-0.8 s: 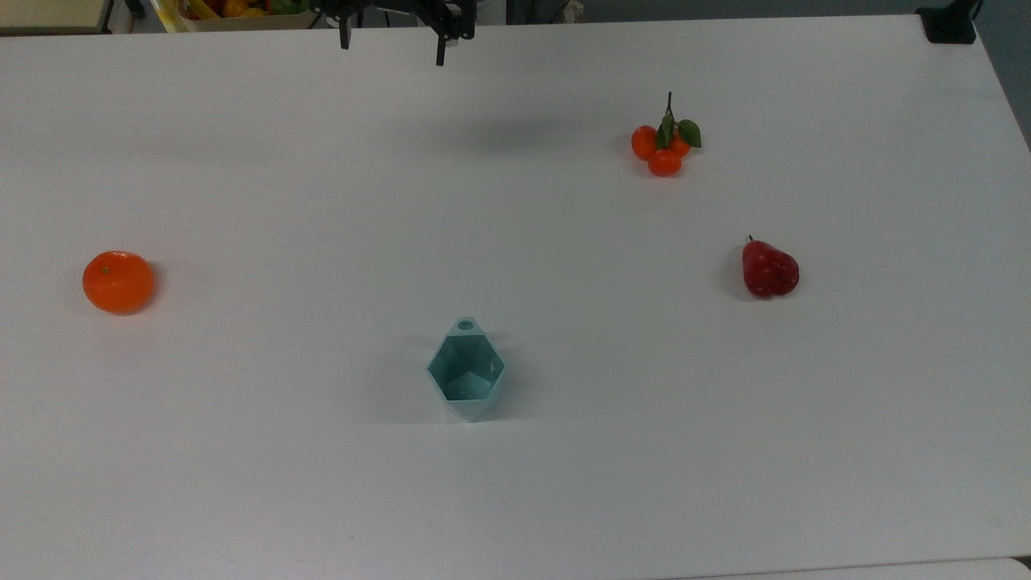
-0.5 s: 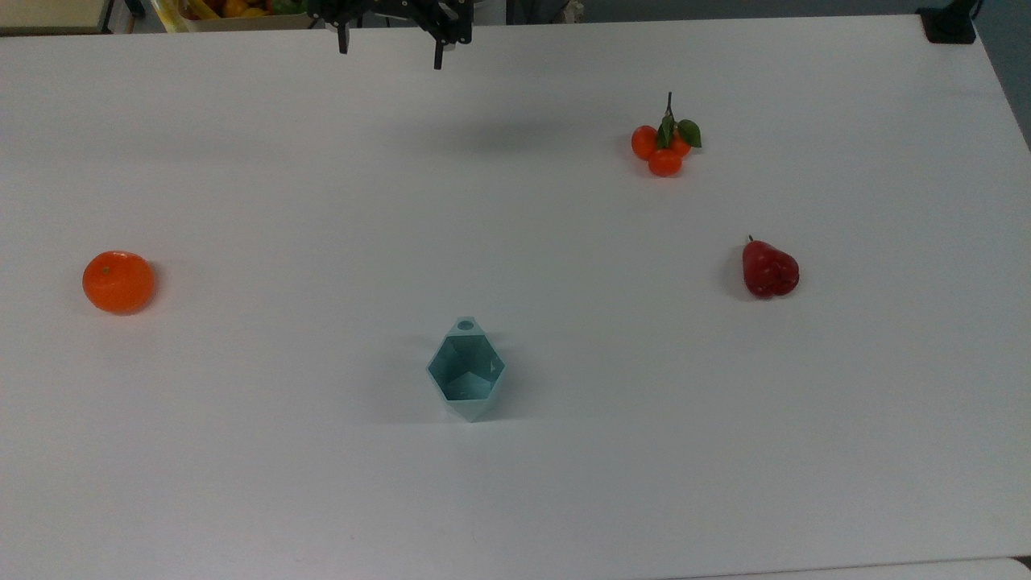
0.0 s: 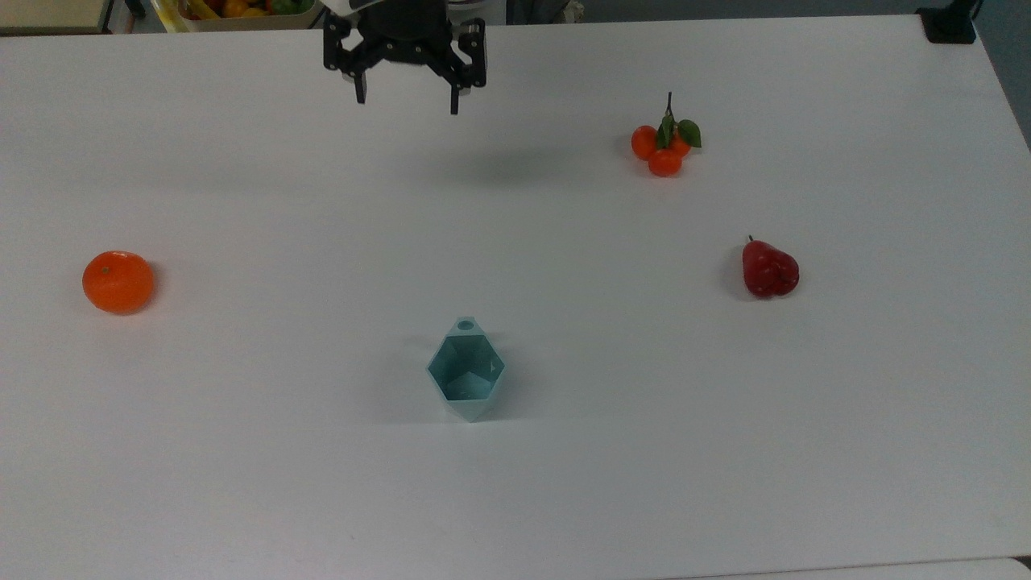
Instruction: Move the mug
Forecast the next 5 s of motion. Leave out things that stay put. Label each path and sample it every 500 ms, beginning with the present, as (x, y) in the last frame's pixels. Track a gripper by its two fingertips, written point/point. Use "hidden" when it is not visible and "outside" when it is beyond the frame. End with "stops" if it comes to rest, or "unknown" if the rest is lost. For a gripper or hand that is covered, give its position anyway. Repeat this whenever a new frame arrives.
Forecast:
teal hexagonal mug: (467, 372) (467, 372) (467, 372) (467, 372) (468, 373) (467, 376) (449, 323) (433, 230) (428, 190) stops
gripper: (367, 100)/(451, 110) (390, 199)/(472, 205) (419, 280)/(498, 282) (438, 322)/(512, 321) (446, 339)/(493, 339) (459, 344)/(478, 344) (445, 315)/(465, 316) (421, 188)/(439, 190) (426, 159)/(443, 162) (424, 167)/(448, 171) (396, 132)/(464, 145)

